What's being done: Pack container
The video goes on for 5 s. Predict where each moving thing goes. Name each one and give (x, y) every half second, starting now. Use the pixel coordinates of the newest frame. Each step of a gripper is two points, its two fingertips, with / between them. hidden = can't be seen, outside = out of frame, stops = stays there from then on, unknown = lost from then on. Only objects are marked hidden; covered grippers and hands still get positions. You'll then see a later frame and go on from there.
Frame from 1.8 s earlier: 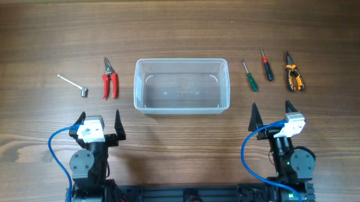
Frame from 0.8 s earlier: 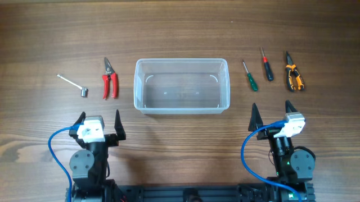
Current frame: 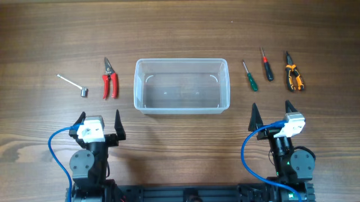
robot's right gripper: (255, 104)/(285, 101) (255, 104)/(285, 101) (255, 104)/(285, 101) (255, 104)/(285, 101) (255, 104)/(285, 101) (255, 104)/(285, 101) (255, 104)/(285, 101) (255, 103)/(285, 100) (266, 58)/(301, 55) (248, 54)/(275, 53) (246, 71)/(271, 65)

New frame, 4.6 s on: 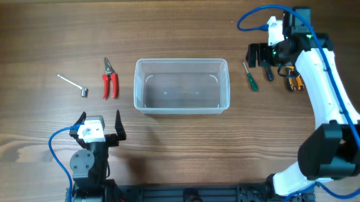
robot's right gripper: (247, 59)/(274, 58) (244, 76)/(268, 70) (239, 88)/(262, 86) (242, 86)/(263, 82) (246, 84)/(260, 81) (247, 83)/(259, 80) (243, 81)/(255, 78) (246, 83)/(256, 80) (249, 83)/(254, 81) stops

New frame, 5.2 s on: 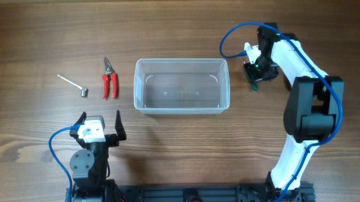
green screwdriver: (250, 76) hidden hidden hidden (183, 89) (183, 92) (182, 95) stops
robot's right gripper: (251, 80)/(253, 80) (258, 49)/(261, 49) (222, 49)/(224, 47) (186, 72)/(187, 69) (188, 96)/(189, 94) (187, 100)/(189, 95) (186, 100)/(191, 90) (198, 64)/(212, 54) (273, 50)/(287, 50) (275, 52)/(289, 51) (266, 65)/(279, 64)

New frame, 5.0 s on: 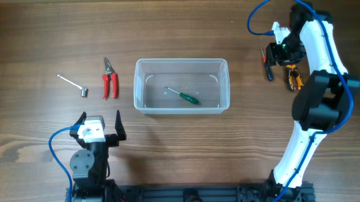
red and black screwdriver: (267, 66) (267, 66) (267, 66) (267, 66) (267, 66) (266, 66) (264, 65) (270, 34) (235, 49) (200, 65) (179, 76)
robot's right gripper: (266, 65)/(279, 64) (262, 76)/(274, 74) (261, 74)/(274, 72) (261, 71)/(276, 68) (261, 72)/(273, 69) (262, 72)/(267, 70) (263, 73)/(266, 72) (268, 36)/(271, 35) (199, 33)/(201, 30) (184, 67)/(185, 65) (184, 79)/(185, 77)

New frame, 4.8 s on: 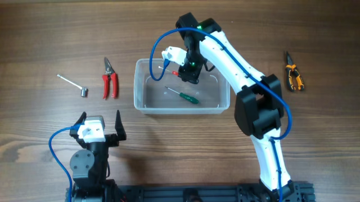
red and black screwdriver: (179, 75) (178, 79) (177, 84) stops
robot's right gripper: (185, 80)/(186, 77) (184, 84)/(185, 82) (183, 90)/(185, 84) (185, 90)/(187, 84) (189, 57)/(207, 39) (277, 40)/(288, 37) (286, 71)/(300, 70) (281, 82)/(294, 81) (283, 79)/(296, 78) (279, 85)/(291, 84) (279, 83)/(292, 82)

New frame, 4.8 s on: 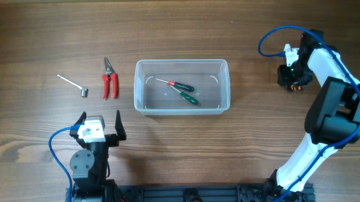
orange and black pliers: (294, 74) (294, 74) (294, 74) (294, 72) (304, 44) (269, 24) (200, 56) (183, 74) (184, 82) (184, 91) (184, 94)
robot's right gripper: (279, 83)/(292, 81) (281, 83)/(291, 82) (286, 83)/(288, 82) (287, 81)/(289, 81) (297, 54)/(299, 54) (256, 42)/(259, 41) (205, 72)/(206, 70) (194, 86)/(195, 84) (196, 100)/(197, 98) stops

